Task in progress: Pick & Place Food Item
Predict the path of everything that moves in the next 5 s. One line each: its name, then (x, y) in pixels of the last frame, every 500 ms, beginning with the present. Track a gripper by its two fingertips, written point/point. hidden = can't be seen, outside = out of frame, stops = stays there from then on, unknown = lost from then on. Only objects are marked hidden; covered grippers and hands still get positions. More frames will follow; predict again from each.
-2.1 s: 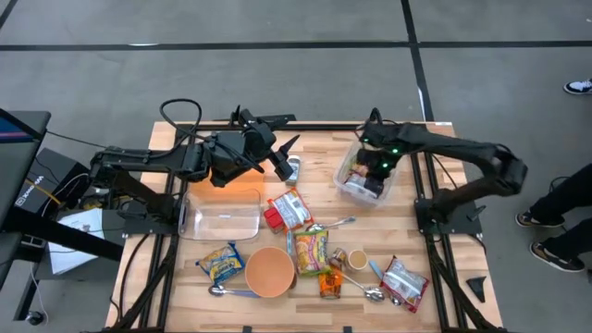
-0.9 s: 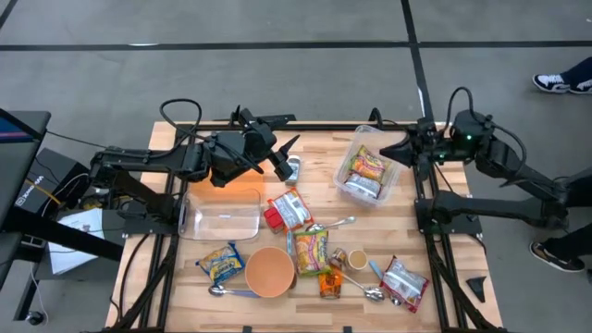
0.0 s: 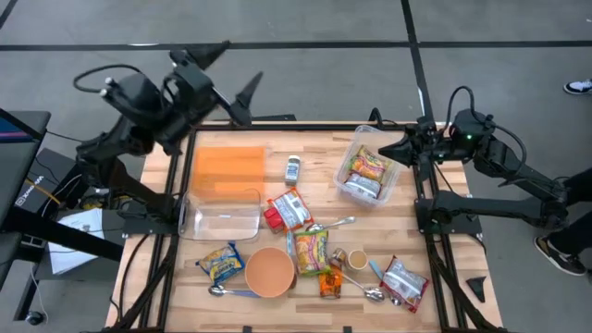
red box: (275, 219) (275, 219) (275, 219) (275, 219) hidden hidden hidden hidden hidden (266, 140) (291, 145)
orange and white snack bag: (290, 210) (290, 210) (290, 210) (290, 210) (291, 210) (293, 210) (299, 208) (304, 205) stops
robot's left gripper: (233, 42)/(264, 72) (280, 87)/(291, 121) (294, 181)/(286, 207) (287, 213)/(274, 233) (284, 215)/(271, 233) (281, 213)/(269, 230) (281, 212)/(274, 223) (299, 200)/(293, 212) (309, 153)/(307, 167) (267, 129)/(271, 141) (286, 138)/(290, 149)
robot's right gripper: (378, 151)/(378, 151) (378, 152)/(378, 152) (378, 152)/(378, 152) (379, 159)/(379, 159) (389, 160)/(389, 160) (394, 161)/(394, 161) (393, 160)/(393, 160) (393, 158)/(393, 158) (394, 151)/(394, 151) stops

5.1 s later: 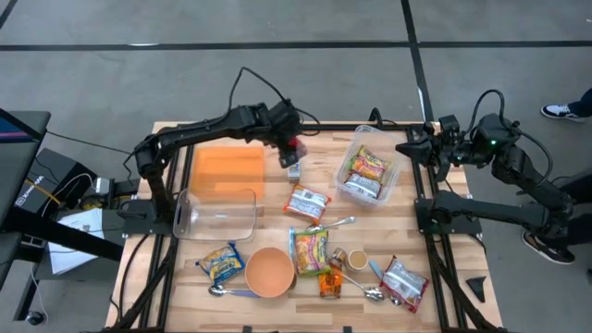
red box: (294, 146) (284, 143) (238, 147) (237, 156) (241, 155) (244, 155) (246, 156) stops
robot's left gripper: (290, 137)/(295, 148) (277, 136)/(284, 146) (236, 143)/(246, 150) (239, 148)/(246, 157) (246, 148)/(247, 159) (247, 148)/(249, 159) (249, 149)/(250, 160) (251, 147)/(252, 160) (250, 144)/(251, 157) (251, 153)/(253, 163) (239, 199)/(239, 199)

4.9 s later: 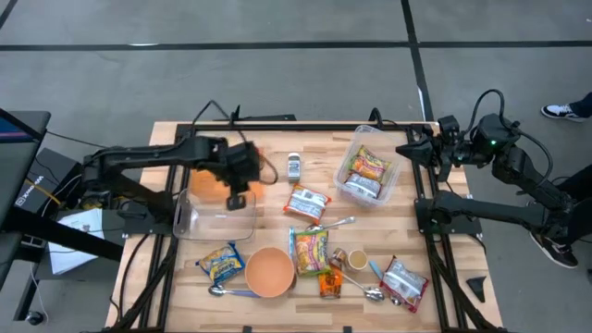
robot's left gripper: (249, 189)/(249, 190) (245, 214)/(245, 214) (259, 216)/(259, 216) (256, 206)/(256, 206) (291, 185)/(291, 185) (281, 206)/(280, 207) (216, 268)/(212, 275) (189, 295)/(189, 308) (204, 292)/(209, 304) (204, 279)/(214, 288) (208, 270)/(219, 277)

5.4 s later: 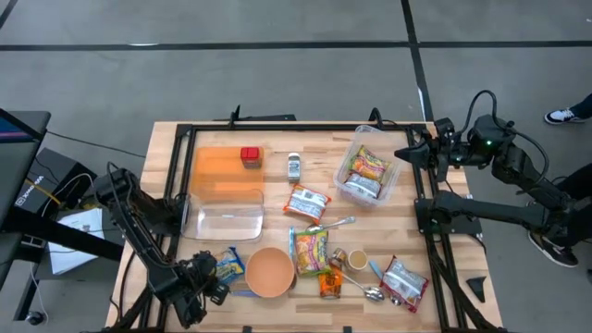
blue snack bag: (224, 266) (235, 257) (246, 249) (257, 240) (280, 201) (303, 162) (307, 129) (310, 126) (319, 133) (327, 135) (335, 137)
robot's left gripper: (214, 280)/(216, 281) (210, 271)/(210, 272) (202, 276)/(202, 276) (246, 241)/(246, 241) (290, 186)/(290, 186) (311, 167)/(311, 167) (300, 131)/(300, 131) (318, 140)/(318, 140) (320, 145)/(320, 145) (320, 145)/(320, 146) (311, 158)/(316, 170)
robot's right gripper: (392, 154)/(392, 154) (392, 153)/(392, 153) (394, 150)/(394, 150) (387, 144)/(387, 144) (353, 149)/(351, 141) (333, 147)/(333, 136) (332, 137)/(333, 130) (321, 132)/(323, 128) (323, 129)/(325, 127) (323, 129)/(324, 129) (334, 124)/(334, 124)

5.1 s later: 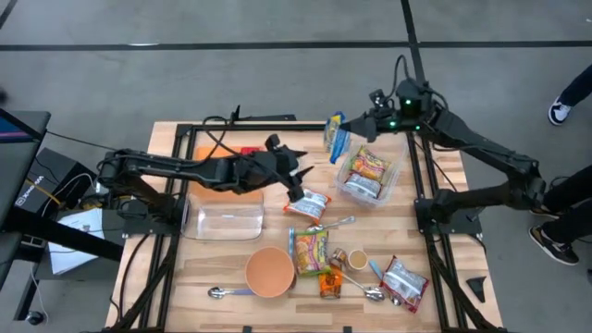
blue snack bag: (337, 137) (370, 158) (380, 157) (374, 158) (369, 162) stops
robot's left gripper: (307, 155)/(313, 168) (283, 140)/(291, 150) (280, 140)/(287, 149) (280, 141)/(287, 149) (281, 144)/(288, 152) (281, 144)/(288, 152) (282, 145)/(289, 153) (284, 150)/(290, 159) stops
robot's right gripper: (339, 126)/(339, 126) (370, 145)/(370, 145) (385, 142)/(385, 142) (378, 148)/(378, 148) (366, 153)/(366, 153) (376, 152)/(378, 149) (381, 164)/(381, 164) (369, 162)/(369, 162) (366, 160)/(366, 160) (373, 155)/(373, 154) (380, 169)/(380, 168)

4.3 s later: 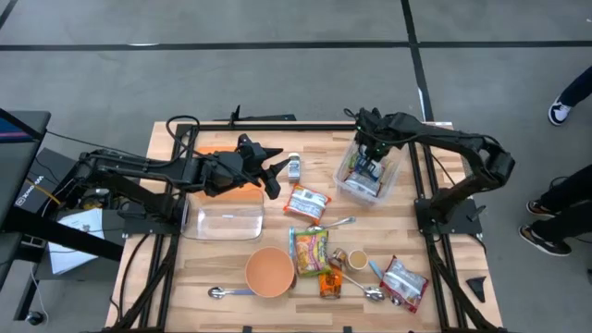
small paper cup: (357, 259) (357, 259) (357, 259) (357, 259) (357, 259) (357, 259) (355, 256) (352, 243) (350, 234) (348, 229) (341, 235)
robot's left gripper: (284, 150)/(290, 158) (284, 150)/(290, 159) (284, 150)/(290, 159) (281, 148)/(287, 158) (266, 143)/(271, 153) (264, 146)/(269, 157) (260, 144)/(265, 155) (252, 136)/(258, 146) (252, 136)/(258, 147) (253, 139)/(259, 149) (254, 143)/(259, 154)
robot's right gripper: (370, 154)/(370, 154) (374, 160)/(374, 160) (387, 184)/(387, 180) (375, 228)/(375, 215) (380, 270)/(379, 251) (369, 273)/(373, 253) (359, 270)/(364, 251) (350, 257)/(356, 240) (344, 243)/(353, 227) (340, 233)/(348, 219) (332, 251)/(337, 238)

